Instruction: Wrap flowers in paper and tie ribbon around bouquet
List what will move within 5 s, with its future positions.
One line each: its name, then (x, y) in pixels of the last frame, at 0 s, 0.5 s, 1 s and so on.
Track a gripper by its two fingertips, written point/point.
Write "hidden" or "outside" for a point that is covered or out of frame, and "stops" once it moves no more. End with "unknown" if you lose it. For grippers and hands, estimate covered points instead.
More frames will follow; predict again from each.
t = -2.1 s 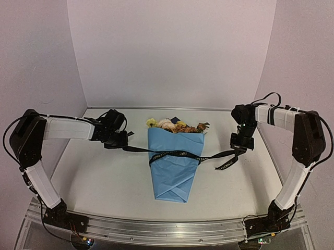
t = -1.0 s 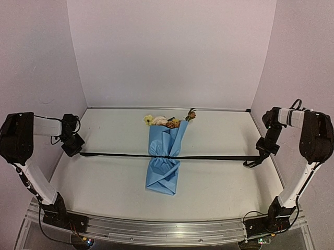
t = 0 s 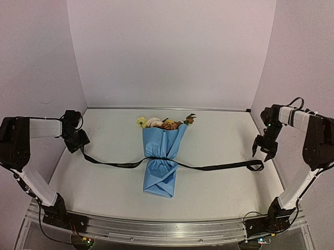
flower bouquet in blue paper: (162, 153) (162, 153) (162, 153) (162, 153) (162, 153) (162, 153) (160, 157) (159, 160) (161, 163) (168, 164) (169, 164)
black printed ribbon: (178, 163) (178, 163) (178, 163) (178, 163) (178, 163) (178, 163) (177, 167) (177, 170) (179, 173) (185, 175) (189, 176)
left gripper: (80, 149)/(87, 144) (122, 139)/(127, 133) (128, 161)/(138, 156) (131, 162)/(140, 157) (134, 163)/(142, 158) (136, 163)/(143, 158) (133, 165)/(137, 161) (129, 166)/(132, 163) (130, 164)/(131, 163) (145, 158)/(147, 156) (169, 158)/(171, 156)
right gripper: (253, 156)/(265, 161) (228, 151)/(241, 151) (205, 164)/(214, 166) (197, 164)/(205, 167) (191, 164)/(198, 167) (187, 164)/(193, 167) (196, 169)/(201, 172) (206, 175)/(209, 177) (214, 180)/(216, 182) (217, 182)/(220, 183) (214, 179)/(216, 181)

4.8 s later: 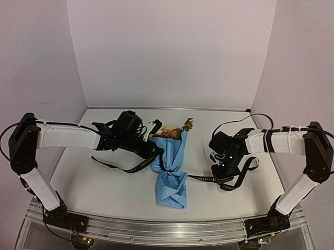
black printed ribbon: (188, 176) (190, 177) (190, 177) (190, 176) (188, 171) (187, 170) (186, 169) (186, 169) (185, 169) (184, 169) (182, 169)
left gripper: (162, 153)/(163, 151) (183, 167)/(185, 165) (189, 169)/(191, 167) (192, 173)/(194, 171) (194, 175)/(195, 173) (194, 174)/(195, 173) (193, 174)/(196, 173) (191, 176)/(198, 174) (188, 177)/(198, 173) (185, 177)/(195, 172) (178, 159)/(188, 154)
right gripper: (216, 180)/(218, 181) (211, 178)/(213, 180) (208, 176)/(210, 177) (205, 171)/(207, 172) (200, 161)/(202, 162) (198, 156)/(199, 158) (195, 150)/(196, 152) (193, 149)/(195, 150) stops

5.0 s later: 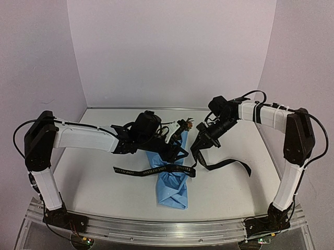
left gripper: (178, 159)/(188, 154) (184, 159)/(192, 155) (187, 159)/(194, 154) (189, 155)/(192, 152) (186, 150)/(187, 148) (179, 164)/(181, 162) (173, 169)/(174, 167) (173, 169)/(174, 166) (172, 169)/(173, 166) (170, 169)/(171, 167) (169, 169)/(170, 166)
right gripper: (192, 148)/(193, 150) (191, 150)/(193, 151) (191, 151)/(193, 152) (190, 155)/(194, 159) (190, 162)/(195, 167) (188, 173)/(194, 177) (189, 177)/(197, 182) (187, 172)/(195, 176) (188, 182)/(194, 184) (184, 175)/(193, 177) (182, 173)/(191, 176)

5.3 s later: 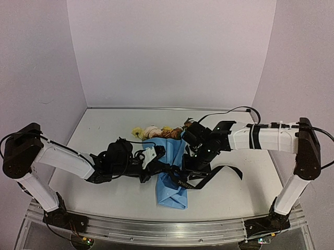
flower bouquet in blue paper: (169, 164) (169, 164) (169, 164) (169, 164) (169, 164) (169, 164) (169, 164) (169, 164) (169, 164) (162, 165) (163, 165)
black printed ribbon: (179, 173) (179, 173) (178, 170) (178, 171) (177, 171) (176, 171) (176, 171) (174, 173) (172, 174) (166, 173) (165, 173)
left gripper: (169, 169)/(170, 166) (169, 169)/(170, 166) (168, 169)/(169, 166) (159, 170)/(165, 165) (151, 172)/(160, 165) (156, 171)/(166, 163) (167, 168)/(176, 161) (170, 164)/(174, 159) (170, 159)/(171, 157) (164, 157)/(164, 154) (161, 154)/(162, 152)
right gripper: (182, 174)/(189, 179) (183, 173)/(186, 176) (185, 162)/(187, 164) (183, 160)/(185, 162) (181, 157)/(182, 159) (180, 157)/(181, 158) (179, 157)/(181, 158) (184, 171)/(186, 173) (189, 187)/(192, 189) (181, 188)/(183, 191) (181, 186)/(183, 189)

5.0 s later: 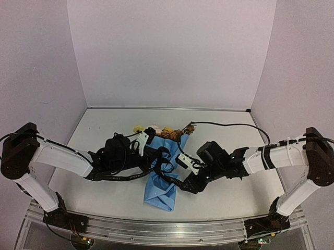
flower bouquet in blue paper: (163, 165) (161, 165) (160, 165) (158, 165) (156, 165) stops
left gripper: (161, 154)/(162, 152) (159, 156)/(159, 153) (156, 158)/(156, 155) (155, 158)/(156, 155) (155, 159)/(156, 156) (156, 164)/(156, 161) (154, 169)/(154, 166) (150, 171)/(151, 168) (154, 168)/(155, 164) (159, 165)/(160, 159) (157, 166)/(159, 161)
right gripper: (181, 186)/(183, 189) (179, 179)/(182, 182) (176, 170)/(180, 174) (165, 168)/(169, 172) (159, 166)/(162, 169) (160, 166)/(162, 170) (162, 166)/(165, 171) (163, 164)/(167, 171) (164, 165)/(167, 171) (165, 166)/(167, 171) (160, 166)/(162, 170)

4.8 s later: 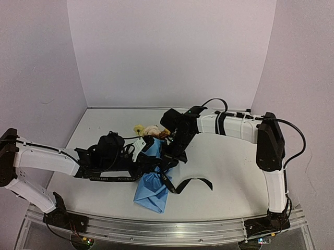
flower bouquet in blue paper: (154, 166) (154, 165) (162, 162) (160, 161) (159, 162) (161, 163) (162, 164) stops
left gripper: (158, 167)/(161, 161) (155, 165)/(156, 162) (149, 172)/(149, 170) (140, 161)/(145, 153) (148, 136)/(153, 132) (153, 153)/(157, 151) (153, 154)/(157, 152) (154, 156)/(158, 154) (156, 160)/(162, 157) (156, 161)/(162, 158) (153, 164)/(160, 161)

